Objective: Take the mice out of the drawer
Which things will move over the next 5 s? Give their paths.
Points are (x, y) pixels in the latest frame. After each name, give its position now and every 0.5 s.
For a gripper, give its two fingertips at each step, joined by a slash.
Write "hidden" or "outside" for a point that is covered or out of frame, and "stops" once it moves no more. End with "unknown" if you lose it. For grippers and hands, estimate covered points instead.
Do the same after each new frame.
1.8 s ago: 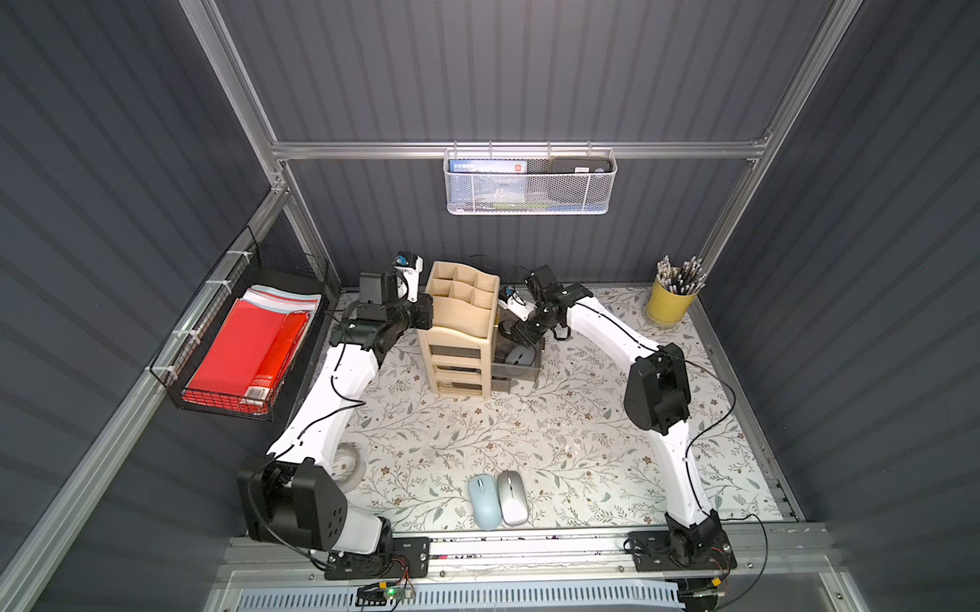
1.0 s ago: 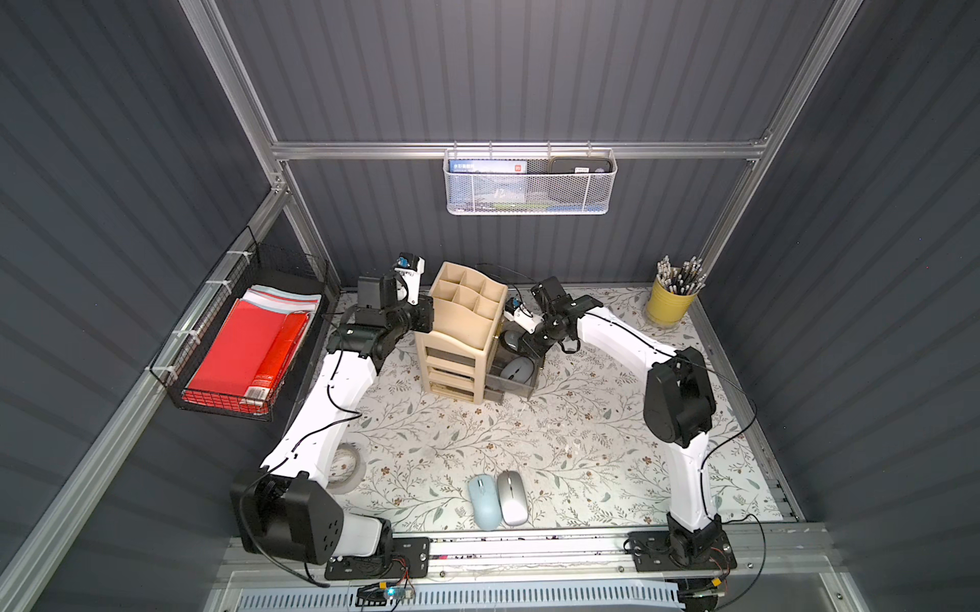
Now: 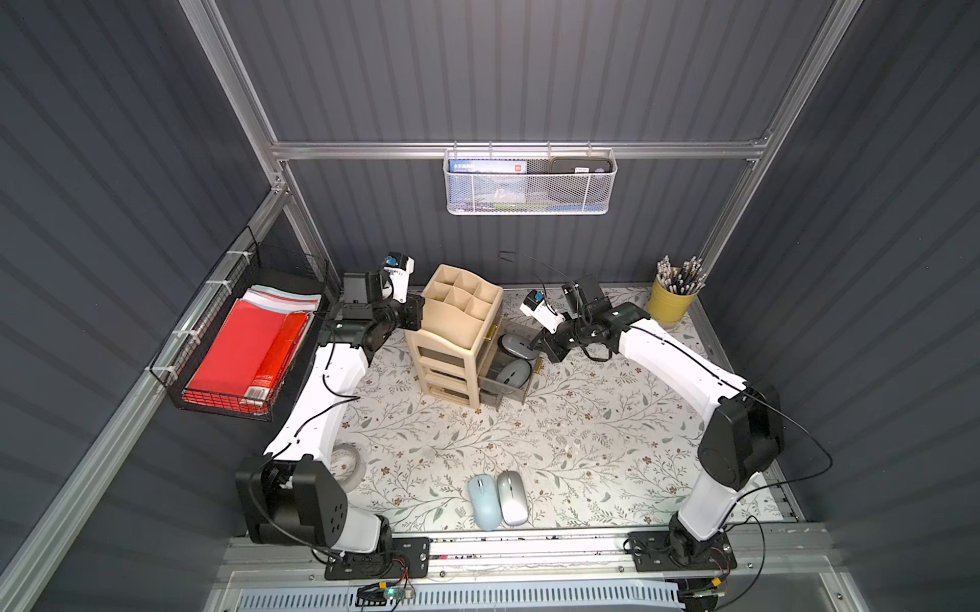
beige desk organizer with drawers: (462, 338) (490, 341) (499, 341) (499, 341) (499, 341) (510, 339) (554, 338) (580, 332) stops
dark grey mouse: (513, 373) (522, 399) (524, 402) (524, 402) (524, 402) (524, 397) (528, 388) (529, 376) (528, 364) stops
grey mouse: (519, 347) (544, 370) (545, 376) (545, 376) (545, 376) (547, 378) (557, 391) (562, 393) (559, 380) stops
robot's left gripper: (423, 301)/(425, 301) (455, 297)/(457, 298) (461, 274)/(483, 297) (366, 256)/(412, 256) (388, 334)/(425, 327) (412, 336)/(443, 330) (418, 332)/(448, 326) (433, 335)/(463, 332) (469, 346)/(497, 349) (468, 349)/(497, 353) (452, 349)/(485, 351)
robot's right gripper: (532, 345)/(533, 345) (540, 333)/(552, 325) (564, 327)/(585, 322) (550, 276)/(572, 269) (517, 293)/(533, 283) (528, 288)/(531, 287) (584, 308)/(588, 308) (639, 333)/(643, 336) (624, 292)/(639, 309) (659, 251)/(679, 269) (615, 267)/(628, 280)

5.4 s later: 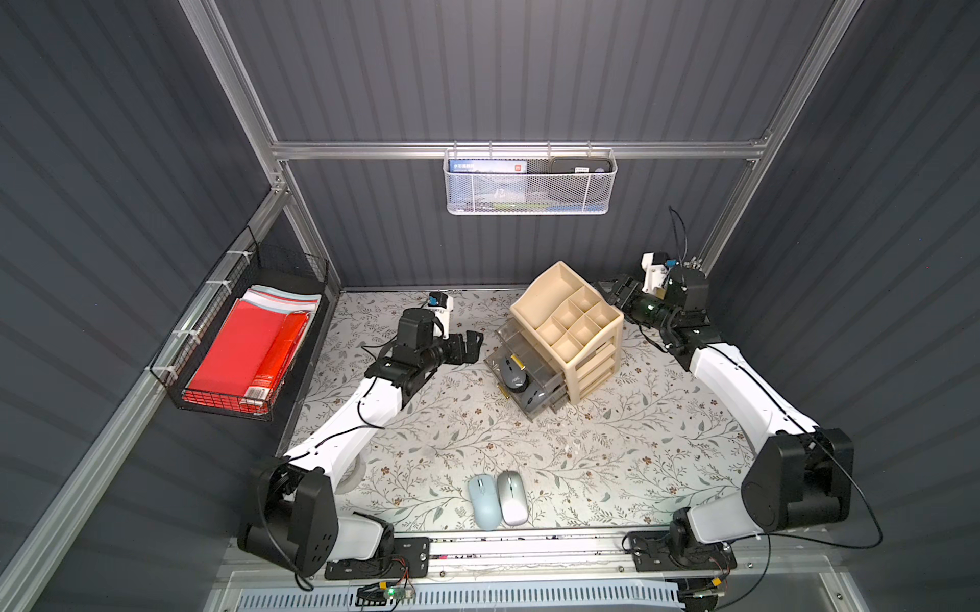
dark grey mouse: (513, 373) (516, 369) (493, 363) (480, 362) (488, 354) (494, 353) (498, 352) stops
grey mouse: (541, 392) (541, 385) (518, 383) (502, 385) (504, 377) (510, 375) (513, 373) (513, 373) (512, 374) (516, 376) (520, 376)
robot's left gripper: (449, 334)/(483, 337) (498, 332)/(527, 334) (505, 297)/(536, 298) (484, 286)/(519, 287) (435, 322)/(472, 322) (491, 323)/(521, 328) (423, 313)/(457, 310) (384, 324)/(420, 315) stops
robot's right gripper: (595, 282)/(609, 295) (606, 278)/(621, 291) (599, 279)/(613, 291) (573, 289)/(586, 300) (610, 287)/(636, 297) (577, 275)/(606, 276) (488, 314)/(510, 303) (482, 345)/(500, 337) (486, 353)/(508, 345) (488, 354)/(514, 344) (492, 361)/(517, 350)

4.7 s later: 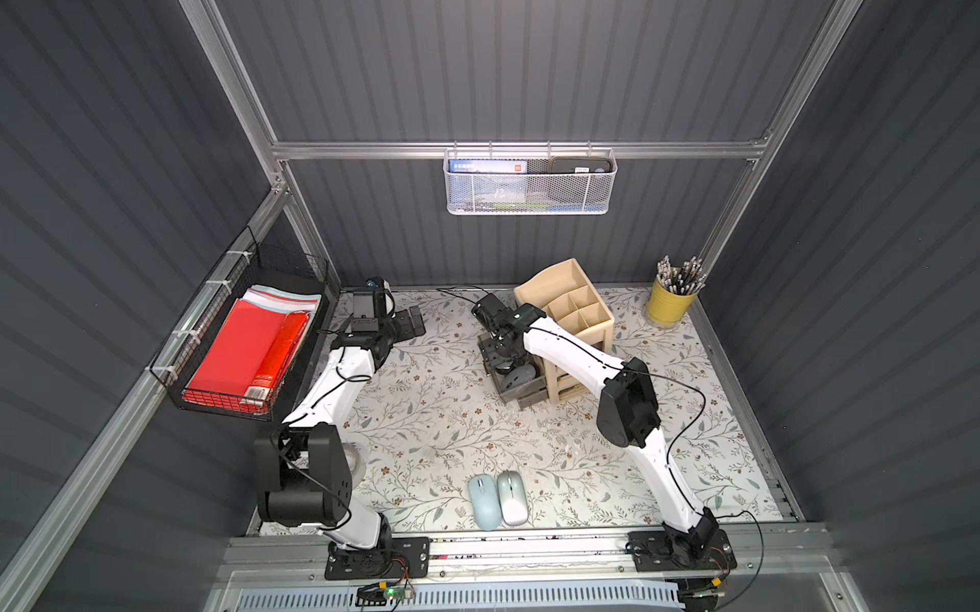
beige desk organizer with drawers: (562, 332) (562, 332) (570, 335) (574, 332) (574, 332) (583, 329) (590, 326) (602, 326) stops
dark grey mouse: (501, 356) (502, 356) (507, 358) (513, 358) (516, 355) (526, 353) (533, 350) (539, 371) (544, 448) (542, 487) (537, 488)
grey mouse: (519, 376) (521, 376) (525, 376) (531, 378) (531, 375) (541, 373) (547, 370) (556, 366) stops
robot's left gripper: (385, 325)/(421, 316) (386, 327)/(421, 317) (388, 327)/(423, 318) (388, 328)/(423, 319) (390, 327)/(424, 318) (390, 327)/(425, 318) (390, 327)/(425, 318) (399, 325)/(432, 317) (403, 327)/(435, 319) (404, 325)/(437, 318) (453, 319)/(484, 316)
robot's right gripper: (490, 359)/(516, 349) (494, 355)/(514, 347) (496, 356)/(521, 344) (502, 358)/(526, 345) (505, 353)/(527, 341) (516, 360)/(538, 346) (523, 354)/(543, 341) (529, 326)/(552, 314) (534, 453)/(559, 439) (532, 484)/(558, 481) (520, 452)/(560, 449)

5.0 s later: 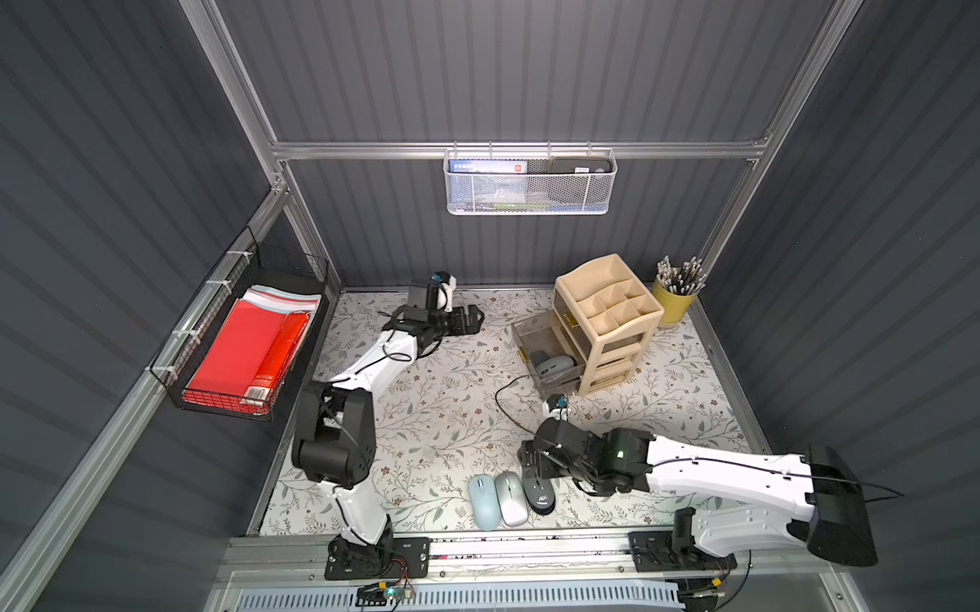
beige desk organizer with drawers: (602, 326) (602, 326) (602, 326) (602, 326) (602, 326) (559, 335) (563, 337) (552, 339) stops
grey mouse: (556, 366) (556, 366) (556, 366) (556, 366) (556, 366) (519, 379) (522, 381) (514, 387) stops
robot's left gripper: (453, 319)/(484, 316) (497, 316)/(528, 316) (518, 309)/(531, 312) (540, 346)/(540, 347) (542, 351)/(542, 351) (523, 341)/(523, 341) (535, 356)/(536, 357) (528, 360)/(529, 360) (521, 342)/(521, 343) (515, 333)/(515, 333) (492, 350)/(492, 350)
robot's right gripper: (520, 452)/(560, 449) (601, 345)/(643, 354) (686, 304)/(721, 327) (669, 300)/(696, 321) (628, 309)/(650, 327) (583, 317)/(607, 329) (582, 333)/(606, 346) (569, 339)/(593, 351) stops

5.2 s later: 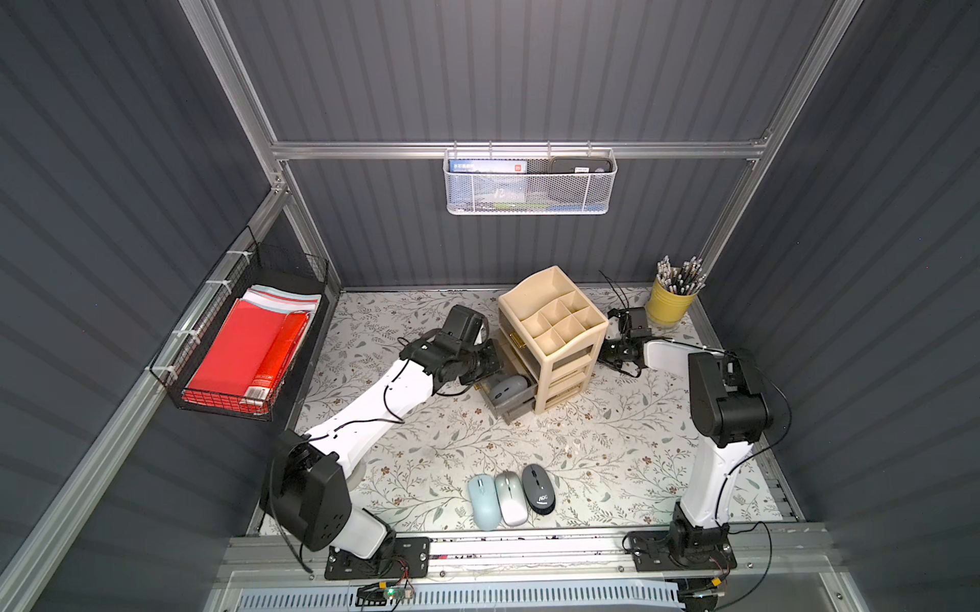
grey mouse: (510, 387) (510, 387) (510, 387) (510, 388) (511, 388) (508, 387) hidden hidden (492, 365) (493, 368) (498, 370)
robot's left gripper: (503, 364)/(503, 364) (499, 382)/(500, 382) (504, 382)/(504, 382) (498, 387)/(499, 387) (508, 405)/(509, 405) (514, 402)/(514, 402) (489, 382)/(490, 382) (451, 309)/(452, 309) (383, 310)/(384, 309) (384, 329)/(385, 328) (388, 332)/(390, 330)
robot's right gripper: (572, 347)/(595, 358) (572, 348)/(595, 358) (572, 348)/(595, 358) (572, 348)/(595, 358) (572, 348)/(595, 358) (570, 348)/(594, 358) (569, 348)/(593, 357) (603, 310)/(632, 321) (505, 285)/(538, 263) (478, 371)/(494, 334) (490, 373)/(502, 337)

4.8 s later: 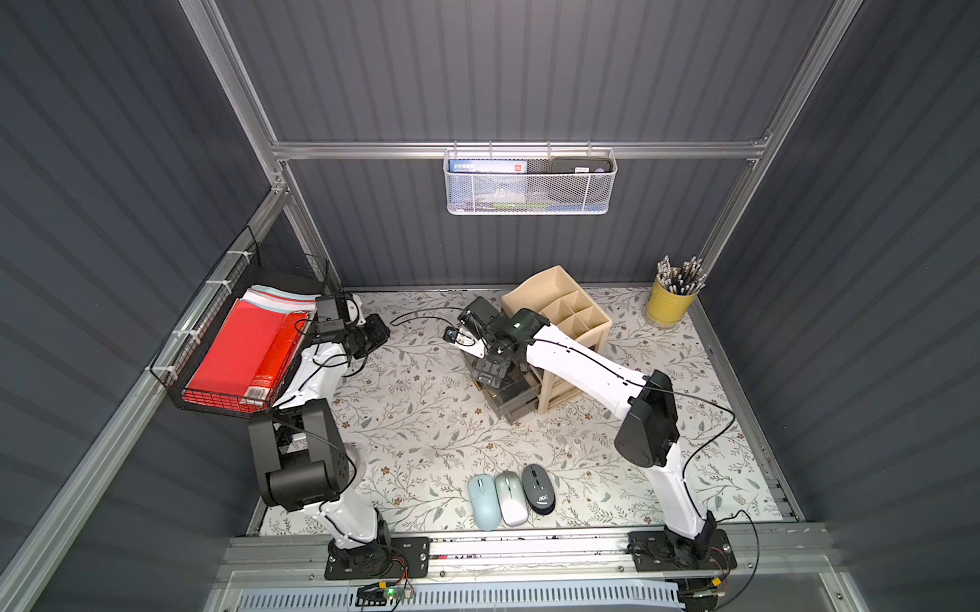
beige desk organizer with drawers: (553, 340) (564, 341) (570, 344) (574, 348) (577, 348) (577, 346) (590, 349) stops
grey mouse: (493, 370) (506, 369) (514, 368) (518, 367) (522, 367) (523, 370) (531, 367) (534, 366) (534, 366) (534, 366) hidden
robot's left gripper: (387, 331)/(388, 330) (413, 333)/(418, 330) (431, 336)/(442, 332) (429, 336)/(442, 332) (429, 336)/(442, 332) (429, 336)/(442, 333) (442, 338)/(459, 335) (432, 331)/(464, 325) (463, 312)/(497, 314) (515, 329)/(544, 348) (516, 345)/(541, 369)
robot's right gripper: (484, 374)/(497, 337) (499, 370)/(510, 334) (512, 373)/(522, 337) (514, 373)/(527, 340) (516, 372)/(527, 347) (513, 377)/(520, 352) (514, 341)/(525, 317) (526, 352)/(546, 327) (551, 336)/(591, 317) (658, 273)/(700, 284) (628, 284)/(659, 294)

